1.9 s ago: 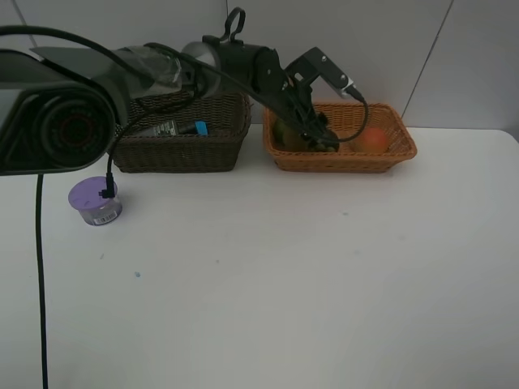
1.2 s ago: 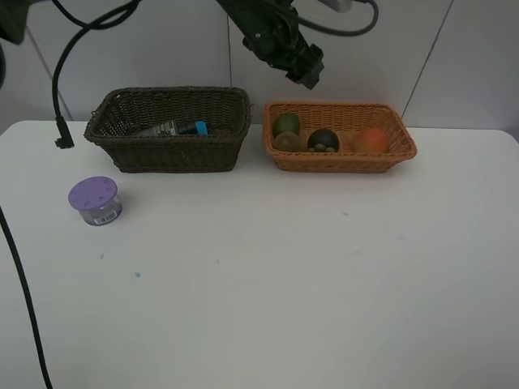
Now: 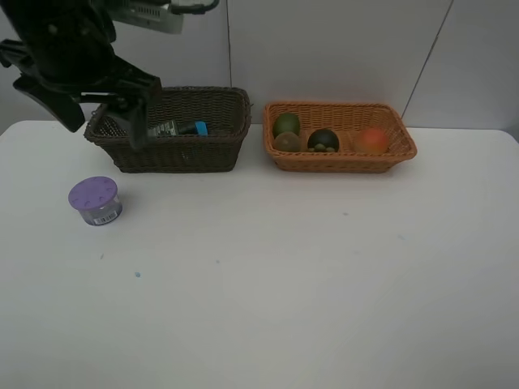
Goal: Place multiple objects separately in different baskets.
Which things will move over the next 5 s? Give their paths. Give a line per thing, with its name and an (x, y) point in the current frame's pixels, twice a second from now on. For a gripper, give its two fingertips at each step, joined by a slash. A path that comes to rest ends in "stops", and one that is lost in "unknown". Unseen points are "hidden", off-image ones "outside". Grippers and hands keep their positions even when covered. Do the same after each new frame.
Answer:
black robot gripper: (139, 149)/(75, 130) (78, 217)/(10, 205) (76, 249)/(13, 240) (90, 241)/(37, 228) (102, 234)/(60, 212) (113, 230)/(76, 205) (113, 222)/(81, 200) (112, 213)/(83, 194) (117, 212)/(86, 193) (121, 213)/(87, 192) (122, 210)/(87, 190)

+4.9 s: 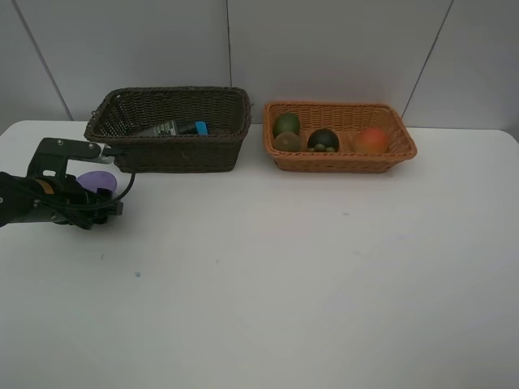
tub with purple lid: (98, 195) (86, 182) (66, 145) (79, 75) (122, 75) (133, 88) (132, 87) (131, 86) (133, 92) (135, 103) (136, 122)
black robot gripper: (122, 211)/(88, 190) (111, 197)/(75, 179) (92, 161)/(54, 145) (105, 91)/(67, 79) (142, 85)/(109, 78) (152, 95)/(116, 92) (150, 95)/(113, 96) (150, 95)/(112, 98) (152, 100)/(114, 103) (155, 95)/(115, 97) (158, 90)/(114, 90)

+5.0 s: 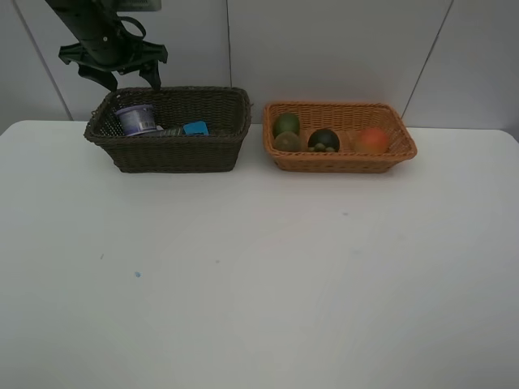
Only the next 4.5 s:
black robot gripper: (158, 90)/(114, 90) (157, 89)/(112, 90) (143, 49)/(90, 51) outside outside outside outside outside outside outside

